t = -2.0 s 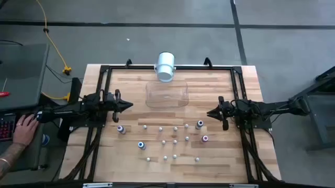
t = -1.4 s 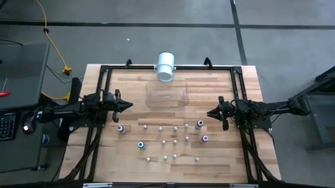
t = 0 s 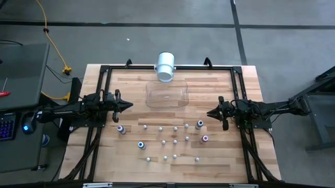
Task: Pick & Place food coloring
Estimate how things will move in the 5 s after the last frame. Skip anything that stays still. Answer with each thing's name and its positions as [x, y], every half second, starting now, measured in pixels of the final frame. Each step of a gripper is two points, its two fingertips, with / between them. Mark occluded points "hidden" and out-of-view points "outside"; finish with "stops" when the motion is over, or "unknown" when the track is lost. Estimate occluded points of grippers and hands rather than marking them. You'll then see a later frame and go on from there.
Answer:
robot's right gripper: [207, 115]/[207, 114] [207, 115]/[207, 114] [207, 115]/[207, 114] [207, 115]/[207, 114] [207, 112]/[206, 110] [215, 97]/[215, 95] [226, 90]/[226, 88] [209, 96]/[209, 94] [199, 106]/[199, 104] [196, 110]/[196, 109] [188, 118]/[188, 117]

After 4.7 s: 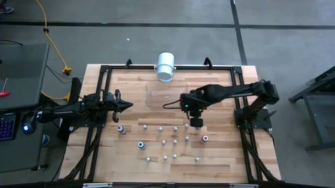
robot's right gripper: [191, 114]/[191, 113] [187, 120]/[188, 117] [186, 125]/[190, 120] [185, 128]/[190, 123] [185, 128]/[189, 123] [185, 128]/[188, 124] [186, 127]/[188, 124] [187, 126]/[188, 125] [187, 126]/[188, 125] [186, 115]/[187, 113] [179, 103]/[180, 101]

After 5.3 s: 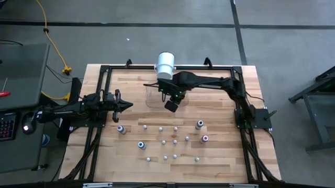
robot's right gripper: [176, 100]/[177, 99] [180, 100]/[181, 99] [180, 100]/[181, 99] [179, 99]/[181, 98] [179, 104]/[180, 103] [180, 104]/[181, 102] [180, 104]/[182, 102] [180, 101]/[182, 98] [183, 102]/[186, 99] [192, 121]/[194, 117] [192, 136]/[193, 131]

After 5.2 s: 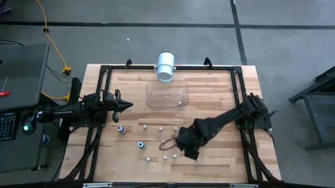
robot's right gripper: [193, 144]/[194, 139] [199, 151]/[202, 147] [196, 159]/[200, 156] [195, 160]/[200, 157] [195, 161]/[201, 157] [196, 161]/[200, 157] [195, 161]/[199, 158] [196, 160]/[199, 159] [197, 160]/[198, 159] [192, 153]/[194, 152] [174, 129]/[176, 127]

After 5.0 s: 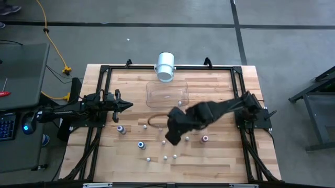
robot's right gripper: [174, 129]/[176, 127] [171, 104]/[172, 102] [173, 94]/[174, 92] [176, 95]/[177, 94] [179, 95]/[180, 93] [179, 95]/[180, 94] [178, 95]/[180, 93] [177, 96]/[179, 94] [177, 98]/[178, 96] [173, 102]/[175, 100] [176, 105]/[177, 103]

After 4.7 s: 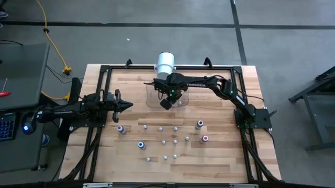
robot's right gripper: [174, 102]/[176, 100] [175, 105]/[177, 104] [175, 105]/[177, 104] [175, 104]/[176, 103] [175, 104]/[179, 100] [176, 101]/[180, 97] [175, 96]/[179, 92] [178, 99]/[181, 93] [194, 116]/[195, 109] [196, 145]/[195, 138] [191, 141]/[189, 134]

